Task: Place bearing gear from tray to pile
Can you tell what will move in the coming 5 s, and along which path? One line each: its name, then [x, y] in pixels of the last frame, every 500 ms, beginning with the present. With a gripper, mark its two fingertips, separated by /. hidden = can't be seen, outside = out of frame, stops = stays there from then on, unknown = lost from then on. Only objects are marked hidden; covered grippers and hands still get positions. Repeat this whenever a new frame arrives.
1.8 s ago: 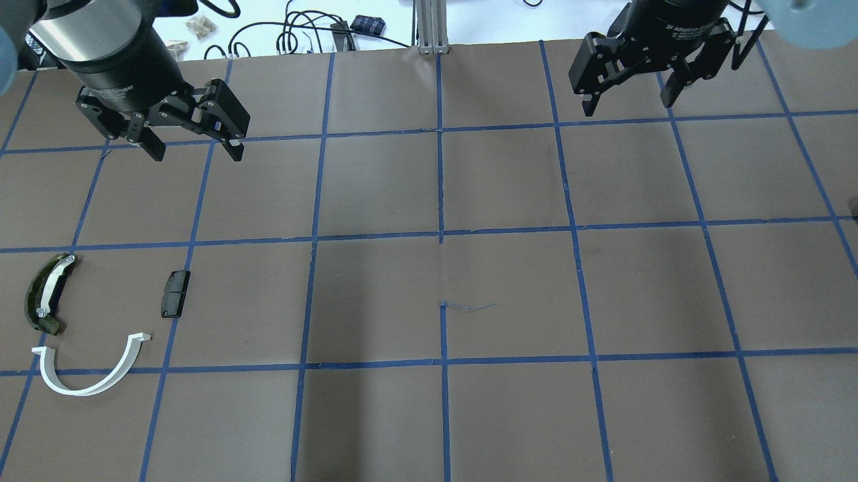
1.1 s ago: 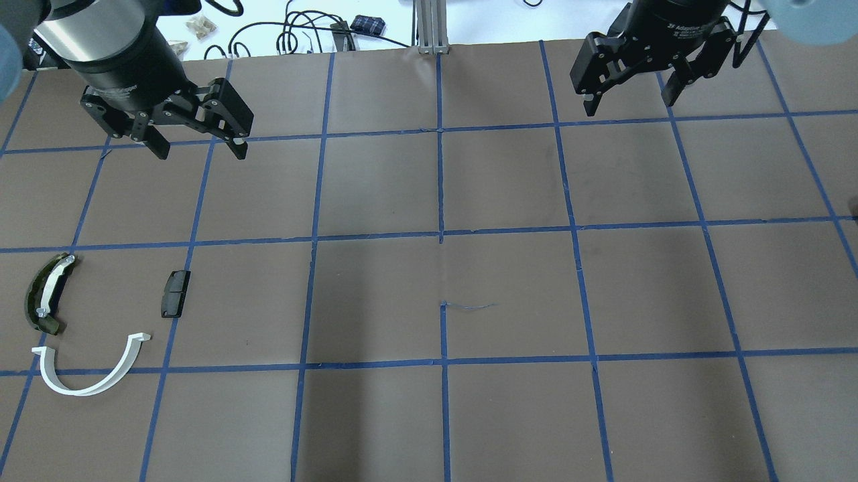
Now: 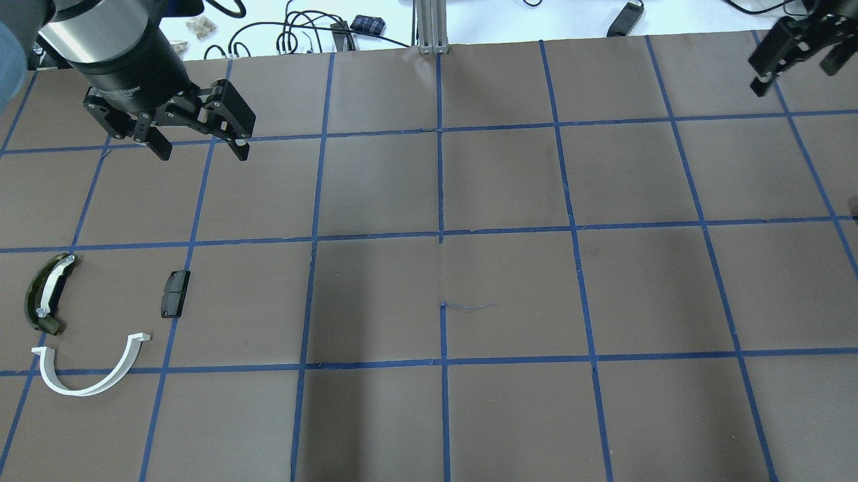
small black bearing gear: hidden hidden hidden hidden hidden hidden hidden hidden hidden [500, 172] [466, 208]
robot's right gripper: [761, 89]/[828, 70] outside outside outside outside outside outside outside [642, 94]/[658, 87] [485, 182]/[501, 180] [436, 235]/[450, 234]

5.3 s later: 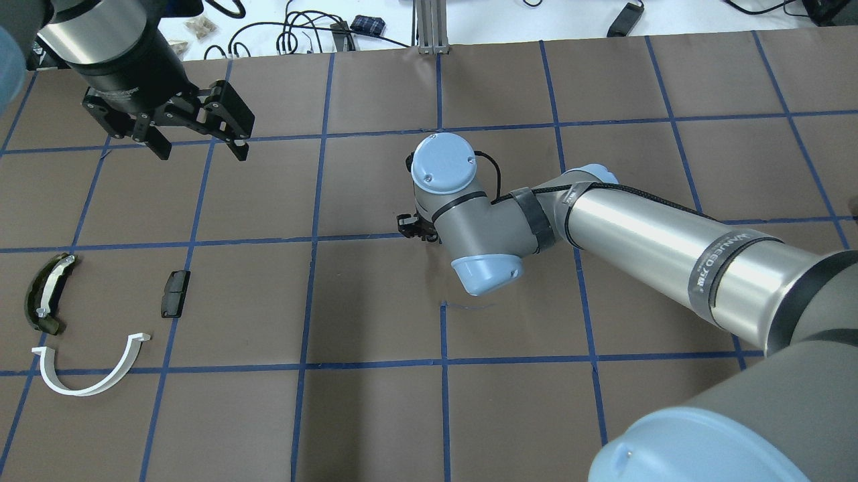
small black bearing gear: [432, 237] [432, 237] [432, 237] [432, 237] [432, 237] [432, 237] [421, 233] [380, 219] [304, 221] [168, 252] [110, 280]
robot's left gripper: [173, 154]/[243, 153] [181, 152]/[249, 150] [309, 155]/[365, 147] [384, 202]/[433, 195] [396, 226]/[441, 221] [408, 238]/[446, 236] [422, 231]/[439, 230] [410, 214]/[421, 213] [302, 213]/[314, 213] [164, 242]/[175, 245] [103, 287]/[113, 290]
robot's right gripper: [427, 235]/[454, 232] [471, 178]/[523, 169] [575, 133]/[643, 123] [638, 125]/[709, 112] [830, 143]/outside outside outside outside outside outside outside

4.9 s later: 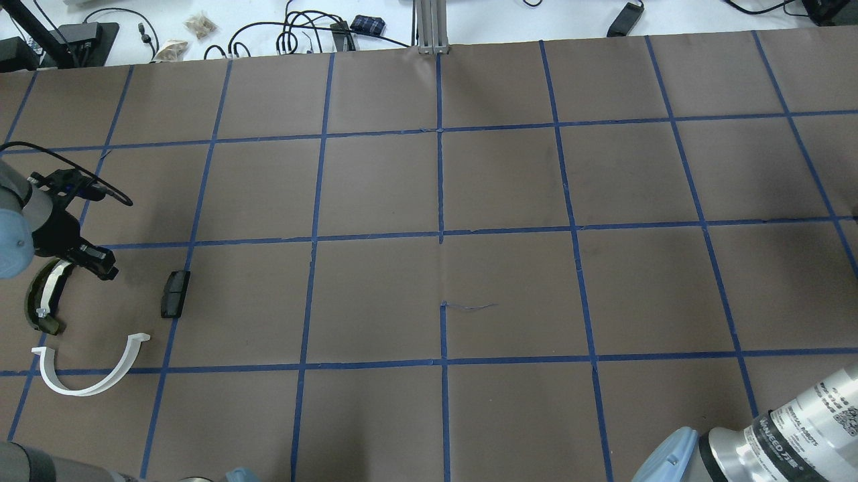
small black bearing gear: [109, 274] [114, 302] [117, 305] [117, 305] [117, 305] [117, 305] [117, 305] hidden hidden hidden hidden
small black bearing gear: hidden hidden hidden [741, 122] [562, 129] [448, 194] [430, 225] stops
robot's left gripper: [102, 280]/[112, 282] [112, 303]/[122, 305] [105, 266]/[131, 273] [166, 221]/[194, 227] [251, 203]/[282, 203] [308, 200]/[342, 196] [316, 206]/[350, 201] [339, 208]/[374, 202] [388, 214]/[423, 210] [414, 225]/[445, 220] [425, 226]/[437, 224]
robot's right gripper: outside outside outside [753, 114]/[764, 111] [558, 127]/[571, 127] [444, 193]/[456, 195] [425, 208]/[451, 211] [471, 128]/[526, 132] [563, 113]/[632, 110] [582, 116]/[654, 108] [586, 116]/[661, 108]

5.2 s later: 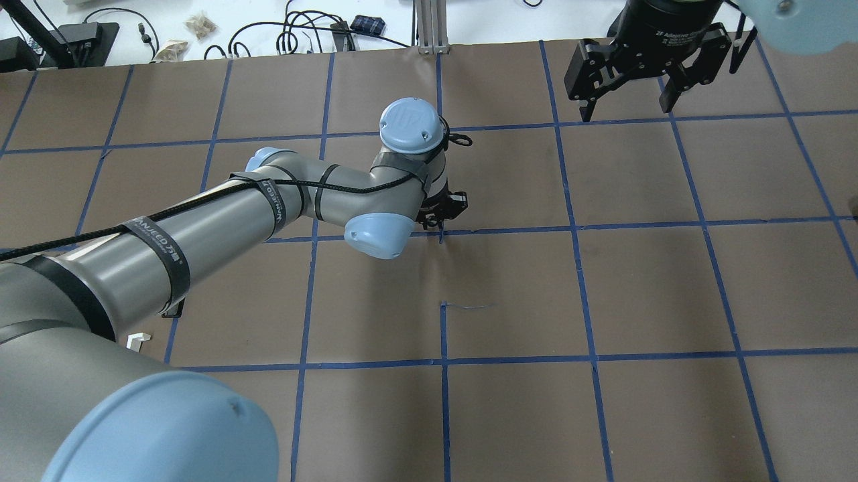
small black bearing gear: [433, 224] [313, 232] [193, 241] [100, 272] [89, 301] [99, 305] stops
robot's left gripper: [424, 222]/[435, 221] [346, 204]/[358, 203] [198, 227]/[210, 228] [85, 277]/[97, 278] [86, 306]/[96, 307] [91, 307]/[101, 307] [88, 294]/[104, 295] [100, 250]/[126, 251] [168, 185]/[213, 183] [222, 158]/[281, 157] [180, 139]/[246, 140]

